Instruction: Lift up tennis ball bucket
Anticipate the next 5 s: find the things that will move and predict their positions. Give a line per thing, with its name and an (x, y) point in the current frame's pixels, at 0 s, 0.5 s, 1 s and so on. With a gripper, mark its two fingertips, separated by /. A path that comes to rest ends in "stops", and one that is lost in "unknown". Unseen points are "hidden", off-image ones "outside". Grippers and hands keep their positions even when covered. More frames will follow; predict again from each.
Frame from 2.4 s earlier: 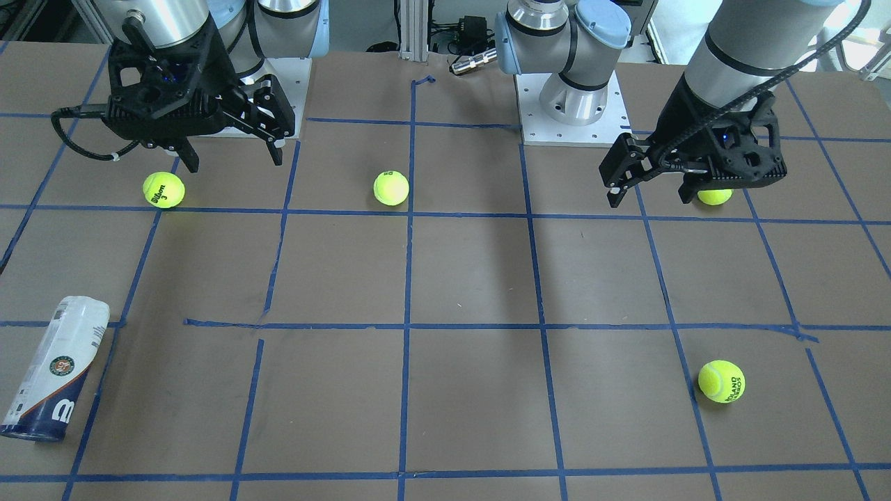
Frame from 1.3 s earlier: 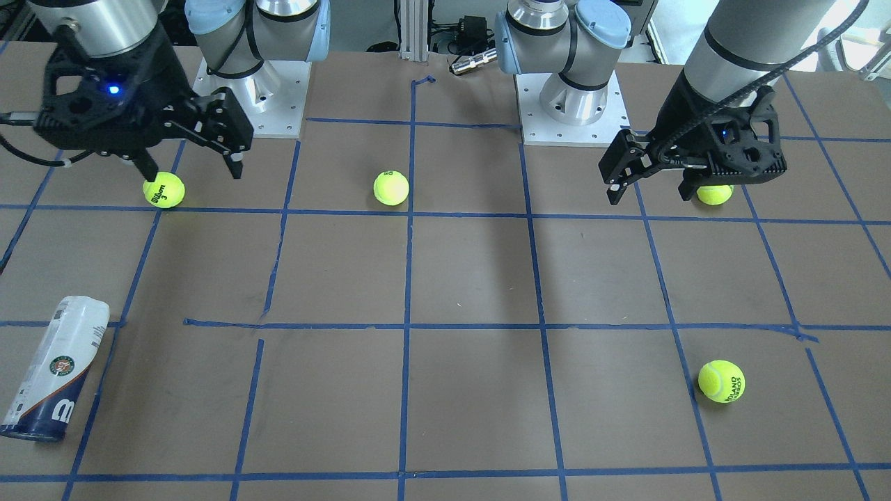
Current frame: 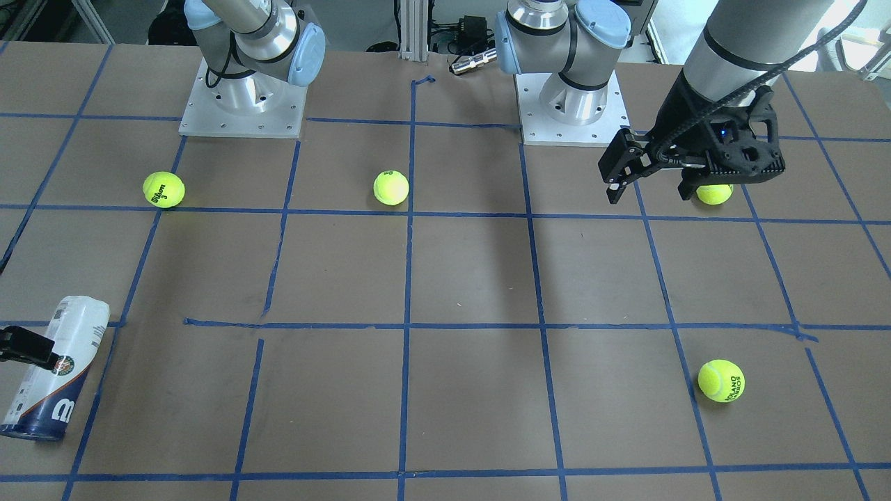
white and blue tennis ball can: (57, 367) (57, 367) (57, 367) (58, 368) (60, 368) (78, 362) (219, 349) (311, 339) (360, 332) (387, 328) (414, 325)
robot's left gripper: (678, 197)/(613, 201) (676, 197)/(611, 201) (674, 198)/(610, 202) (678, 198)/(613, 202) (680, 198)/(616, 202) (684, 197)/(619, 201) (704, 197)/(639, 201) (743, 195)/(677, 201) (764, 194)/(697, 198) stops
robot's right gripper: (49, 360)/outside (72, 376)/(16, 374) (89, 376)/(36, 374) (92, 375)/(40, 373) (87, 375)/(50, 374) (120, 365)/(82, 368) (248, 351)/(210, 366) (347, 326)/(319, 353) (414, 314)/(403, 345) (446, 301)/(449, 333) (443, 304)/(446, 335)

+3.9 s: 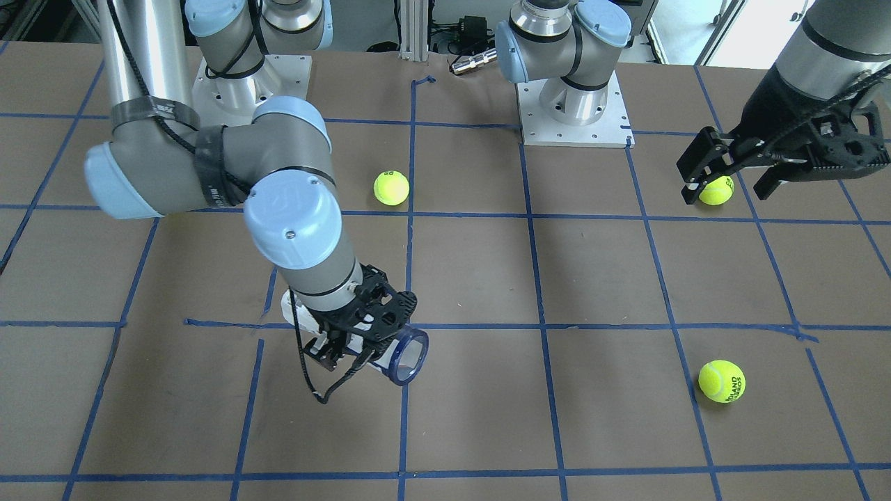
white and blue tennis ball can: (355, 333) (382, 329) (409, 325) (435, 322) (443, 323) stops
robot's left gripper: (762, 194)/(695, 199) (765, 193)/(698, 198) (761, 194)/(695, 198) (759, 195)/(692, 199) (758, 196)/(692, 199) (753, 197)/(688, 200) (740, 208)/(676, 208) (671, 248)/(617, 237) (600, 292)/(559, 277) (563, 315)/(532, 300) (532, 324)/(504, 309)
robot's right gripper: (401, 316)/(387, 347) (446, 302)/(447, 333) (443, 303)/(446, 334) (444, 304)/(447, 342) (447, 298)/(448, 344) (437, 278)/(432, 327) (375, 235)/(346, 288) (263, 175)/(199, 218) (198, 147)/(113, 163) (212, 143)/(131, 148) (224, 145)/(146, 146)

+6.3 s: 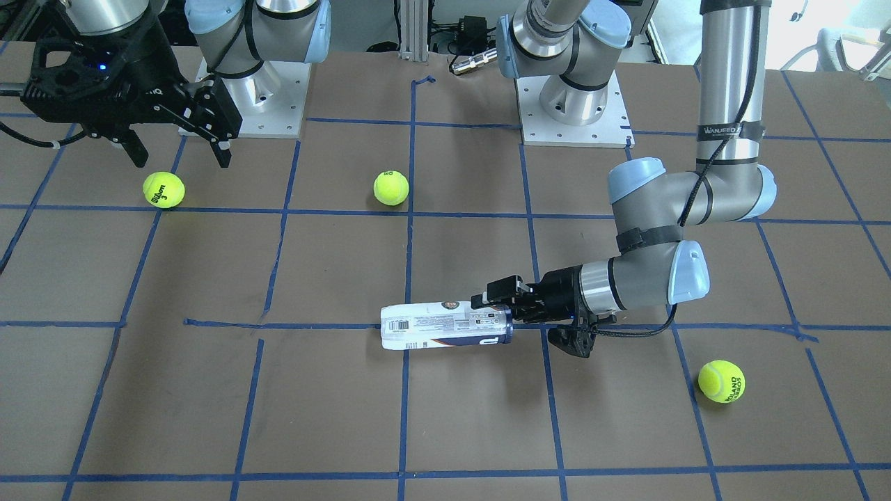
white and blue tennis ball can: (447, 324) (449, 331) (469, 353) (500, 384) (513, 384) (516, 367) (518, 352) stops
robot's left gripper: (495, 316)/(471, 302) (485, 320)/(482, 319) (499, 343)/(499, 343) (521, 371)/(521, 371) (521, 364)/(521, 364) (520, 350)/(520, 350) (507, 346)/(507, 346) (525, 336)/(476, 328) (560, 288)/(490, 277) (668, 247)/(594, 239) (686, 209)/(616, 202)

